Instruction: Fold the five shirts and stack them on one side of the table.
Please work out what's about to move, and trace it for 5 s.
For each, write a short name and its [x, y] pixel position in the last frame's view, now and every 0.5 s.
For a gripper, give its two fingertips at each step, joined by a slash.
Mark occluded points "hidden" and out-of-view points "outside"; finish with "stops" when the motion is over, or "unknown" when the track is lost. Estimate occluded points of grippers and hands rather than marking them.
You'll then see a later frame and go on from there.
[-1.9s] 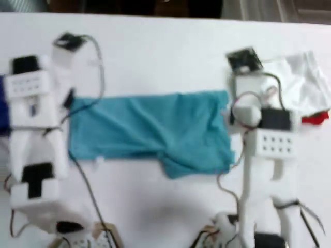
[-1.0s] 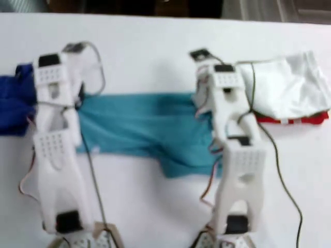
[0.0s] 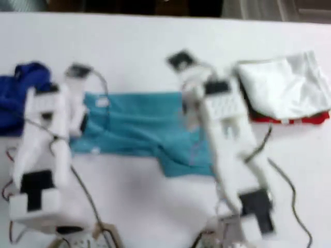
left gripper: [82, 134]/[77, 133] [85, 143]/[81, 141] [87, 148]/[83, 146] stops
right gripper: [190, 129]/[194, 130] [185, 158]/[189, 159] [183, 172]/[187, 173] [185, 168]/[190, 169] [186, 165]/[190, 166] [185, 172]/[189, 173] [183, 173]/[187, 175] [183, 179]/[187, 180] [186, 169]/[190, 170] [195, 150]/[199, 151] [206, 139]/[210, 140]

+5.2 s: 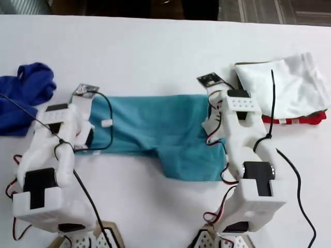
left gripper: [87, 148]/[83, 146] [87, 146]/[83, 145] [87, 145]/[82, 143] [86, 138]/[82, 137] [85, 118]/[80, 117] [80, 106]/[76, 106] [78, 104]/[73, 104] [87, 121]/[82, 121] [92, 136]/[87, 135] [95, 144]/[90, 143] [95, 144]/[90, 143]
right gripper: [210, 136]/[214, 137] [210, 129]/[214, 130] [209, 122]/[213, 123] [209, 117]/[213, 118] [212, 117]/[216, 118] [217, 115]/[221, 116] [207, 132]/[211, 133] [186, 178]/[190, 179] [186, 186]/[191, 188] [184, 184]/[191, 188] [186, 161]/[195, 167]

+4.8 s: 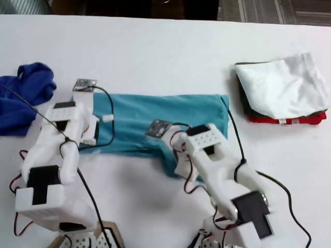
teal shirt: [155, 131] [155, 131] [155, 131] [155, 131] [155, 131] [155, 131] [152, 125] [149, 122] stops
right gripper: [181, 174]/[190, 179] [193, 142]/[202, 148] [183, 161]/[194, 168] [175, 176]/[188, 184] [177, 178]/[190, 185] [185, 173]/[189, 174] [190, 139]/[194, 141] [194, 113]/[198, 114] [195, 100]/[202, 103] [168, 104]/[176, 109] [165, 102]/[173, 107]

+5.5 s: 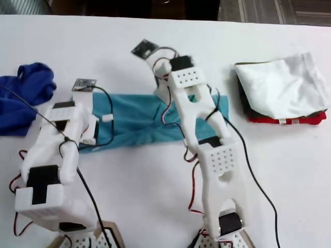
left gripper: [95, 144]/[90, 143] [95, 144]/[90, 143] [95, 144]/[90, 143] [95, 144]/[90, 143] [95, 144]/[90, 143] [95, 144]/[90, 143] [95, 144]/[90, 143] [95, 144]/[90, 143] [95, 144]/[90, 143] [83, 128]/[74, 128] [82, 126]/[67, 125]
right gripper: [162, 100]/[170, 105] [175, 108]/[183, 113] [174, 119]/[182, 123] [159, 110]/[167, 114] [182, 100]/[189, 104] [208, 113]/[216, 115] [195, 107]/[203, 111] [182, 137]/[191, 140] [201, 125]/[208, 129] [229, 175]/[235, 179] [243, 196]/[249, 200]

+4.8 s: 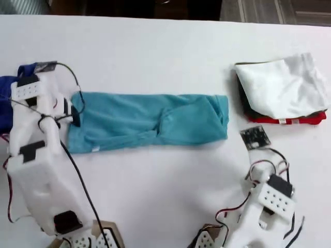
teal shirt: [148, 121] [148, 121] [142, 120] [132, 121] [137, 121] [149, 118] [162, 115] [163, 118] stops
left gripper: [79, 126]/[64, 126] [87, 126]/[72, 123] [78, 124]/[70, 121] [67, 127]/[63, 126] [92, 128]/[88, 126] [136, 123]/[132, 121] [180, 118]/[176, 116] [162, 102]/[154, 100] [120, 95]/[109, 93] [14, 125]/[6, 126] [23, 157]/[17, 159]
right gripper: [244, 194]/[249, 198] [242, 199]/[247, 203] [241, 203]/[246, 207] [240, 205]/[245, 209] [239, 206]/[244, 210] [239, 206]/[244, 210] [239, 206]/[244, 210] [239, 206]/[244, 210] [236, 205]/[242, 209] [219, 194]/[224, 198] [179, 148]/[186, 152]

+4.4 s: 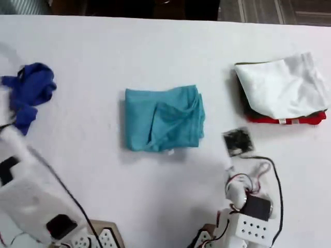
left gripper: [12, 119]/[4, 120] [21, 151]/[14, 152] [29, 182]/[25, 184] [31, 185]/[26, 187] [34, 183]/[29, 186] stops
right gripper: [227, 203]/[232, 207] [187, 157]/[193, 161] [147, 112]/[155, 116] [151, 117]/[160, 121] [160, 105]/[168, 110] [167, 115]/[175, 119] [174, 125]/[183, 129] [179, 132]/[189, 137] [170, 121]/[178, 126] [177, 104]/[185, 107] [186, 95]/[193, 96]

